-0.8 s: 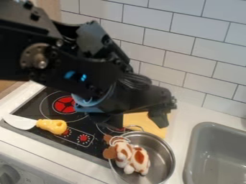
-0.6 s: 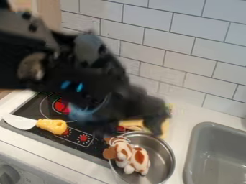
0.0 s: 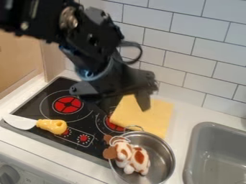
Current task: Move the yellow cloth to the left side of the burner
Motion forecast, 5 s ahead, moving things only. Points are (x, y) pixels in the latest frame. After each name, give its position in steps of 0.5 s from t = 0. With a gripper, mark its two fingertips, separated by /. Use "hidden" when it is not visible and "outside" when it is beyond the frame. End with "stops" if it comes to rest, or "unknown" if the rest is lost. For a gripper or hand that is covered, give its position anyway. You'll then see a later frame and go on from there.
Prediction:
yellow cloth: (143, 114) (143, 114) (143, 114) (143, 114) (143, 114) (143, 114) (141, 114) (139, 114) (124, 112) (95, 105) (63, 95)
black robot gripper: (104, 113)/(145, 111) (118, 100)/(154, 95) (125, 96)/(157, 94) (127, 99)/(158, 98) (125, 103)/(155, 105) (124, 112)/(153, 113) (121, 114)/(150, 116) (119, 114)/(147, 117) (104, 112)/(132, 114) (76, 107)/(104, 107) (44, 98)/(72, 96)

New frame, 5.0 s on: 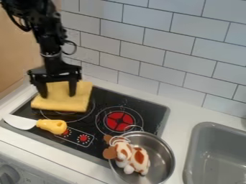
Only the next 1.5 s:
yellow cloth: (63, 95) (59, 93) (56, 92) (55, 93)
black robot gripper: (44, 98)/(72, 96) (40, 96)/(68, 95) (34, 88)/(63, 87) (27, 71)/(59, 69)

